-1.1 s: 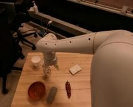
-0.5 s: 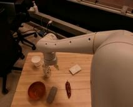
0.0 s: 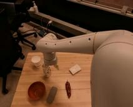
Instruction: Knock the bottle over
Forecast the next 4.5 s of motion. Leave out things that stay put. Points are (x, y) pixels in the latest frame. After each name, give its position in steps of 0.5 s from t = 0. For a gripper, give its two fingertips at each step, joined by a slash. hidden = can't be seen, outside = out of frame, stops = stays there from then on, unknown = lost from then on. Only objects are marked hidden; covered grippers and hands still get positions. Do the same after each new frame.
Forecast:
white patterned bottle: (47, 69) (47, 69) (47, 69) (47, 69) (47, 69) (47, 69) (47, 69) (50, 68) (58, 64) (64, 62)
robot's right gripper: (47, 70)/(60, 69) (47, 70)/(60, 69) (47, 70)/(60, 69) (43, 71)/(56, 69) (34, 72)/(47, 68) (23, 73)/(37, 68) (23, 69)/(37, 65) (34, 71)/(46, 68) (51, 62)/(63, 61) (51, 61)/(63, 60)

